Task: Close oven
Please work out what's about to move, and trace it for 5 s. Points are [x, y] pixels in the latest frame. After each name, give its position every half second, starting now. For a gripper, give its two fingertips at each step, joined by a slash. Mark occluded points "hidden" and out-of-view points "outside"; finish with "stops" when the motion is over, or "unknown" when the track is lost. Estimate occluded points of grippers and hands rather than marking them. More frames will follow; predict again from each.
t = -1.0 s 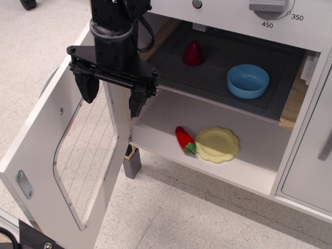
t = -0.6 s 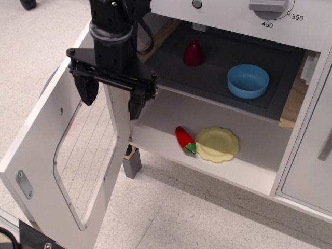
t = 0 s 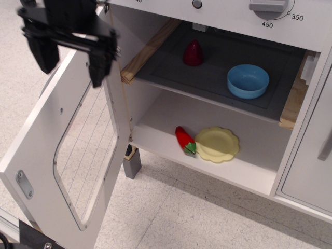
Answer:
white oven door with window: [74, 148] [74, 148] [74, 148] [107, 148] [151, 140] [177, 128] [178, 128] [178, 128] [178, 128] [190, 119] [201, 103]
black robot gripper: [47, 73]/[96, 87] [30, 80]/[77, 92] [42, 98]/[90, 108] [82, 103]/[130, 107] [130, 97]/[178, 99] [179, 94]/[231, 94] [161, 112]/[213, 120] [135, 136]/[182, 149] [155, 152]/[196, 167] [181, 134]/[221, 146] [212, 115]/[251, 124]

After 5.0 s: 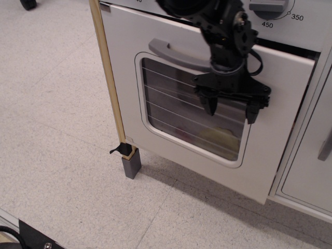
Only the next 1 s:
black robot gripper: [212, 115]/[251, 124] [224, 108]/[261, 116] [224, 110]/[262, 118]

